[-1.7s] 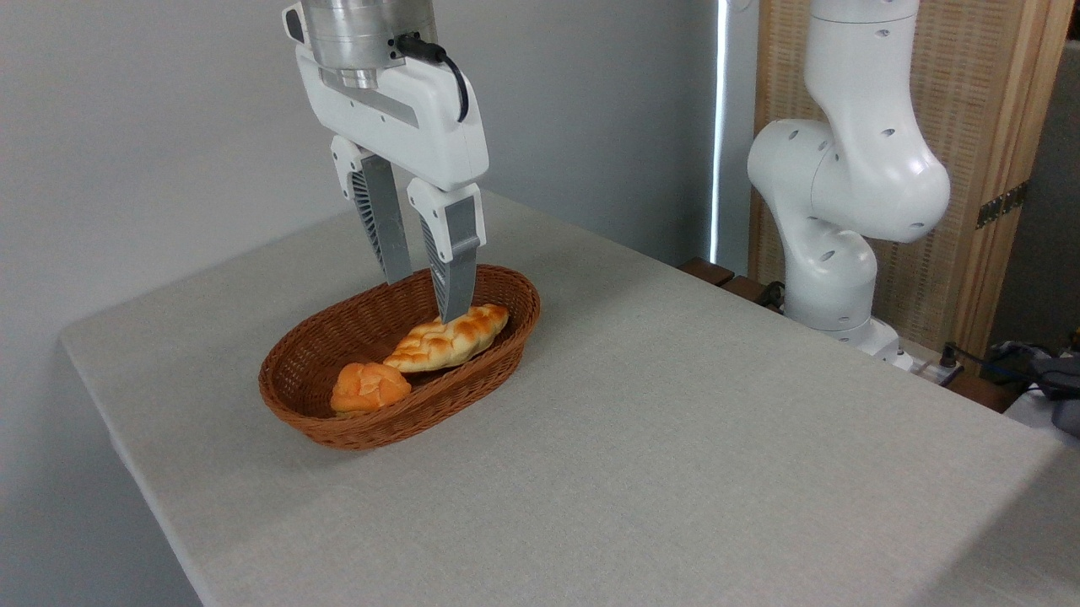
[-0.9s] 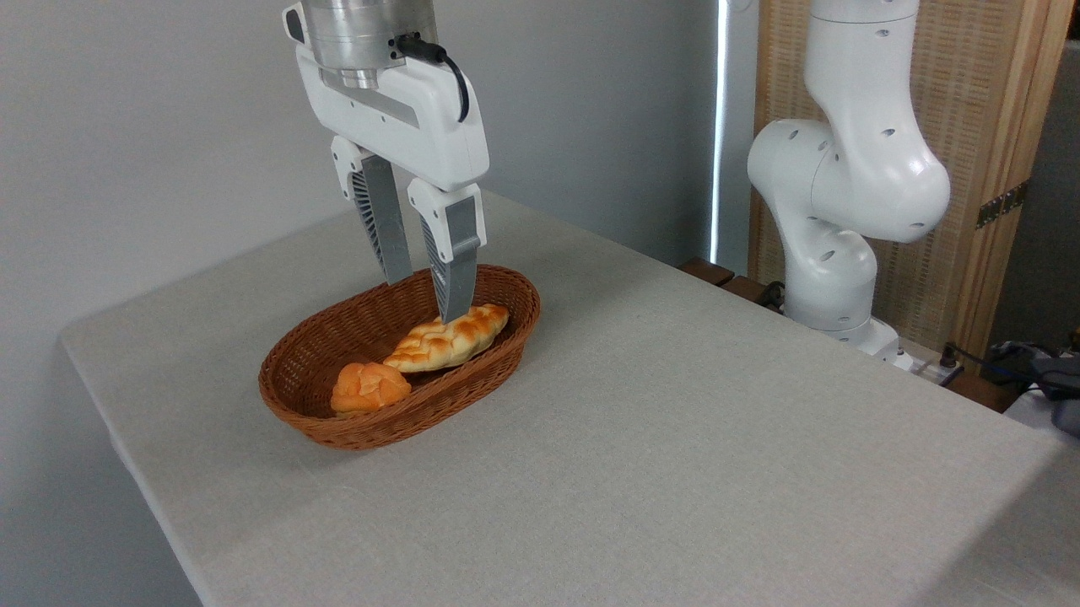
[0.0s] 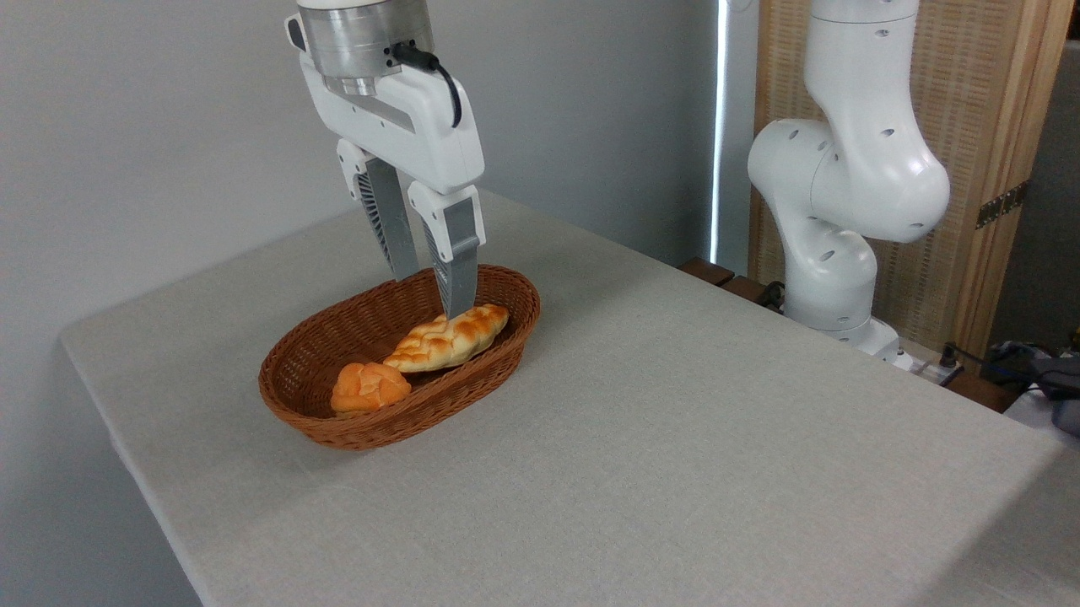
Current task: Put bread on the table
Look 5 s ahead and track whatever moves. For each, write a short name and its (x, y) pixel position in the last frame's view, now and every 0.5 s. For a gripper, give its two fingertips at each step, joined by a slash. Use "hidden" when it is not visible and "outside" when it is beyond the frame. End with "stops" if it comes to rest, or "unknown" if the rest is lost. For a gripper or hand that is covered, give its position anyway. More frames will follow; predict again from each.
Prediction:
robot gripper: (407, 275)/(459, 314) (396, 271)/(444, 309) (393, 271)/(436, 307) (414, 293)/(452, 326) (423, 312)/(459, 345) (427, 315)/(463, 347) (430, 318)/(470, 352) (433, 321)/(476, 357) (438, 323)/(472, 356) (437, 322)/(466, 353) (435, 320)/(461, 350)

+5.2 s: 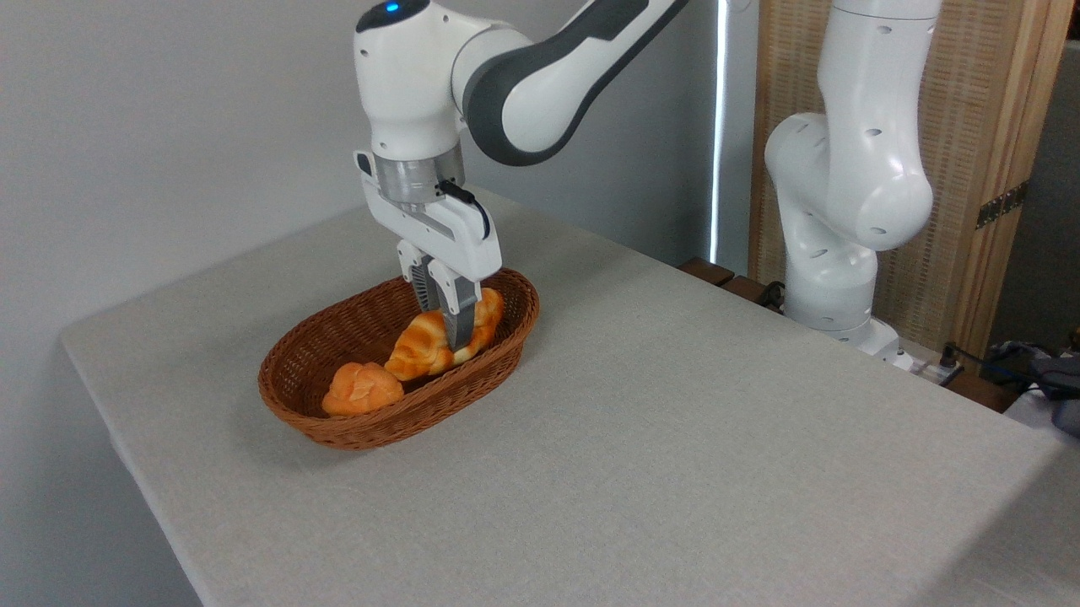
long braided bread: (444, 336) (445, 308) (451, 295) (435, 393) (448, 504) (504, 580) stops
robot gripper: (434, 319)/(459, 349) (437, 292)/(463, 320) (443, 281)/(471, 306) (429, 384)/(454, 408) (419, 476)/(441, 497) (423, 491)/(448, 511) (421, 411)/(461, 436) (418, 330)/(473, 360) (423, 275)/(483, 311) (431, 265)/(484, 304) (423, 267)/(475, 306)

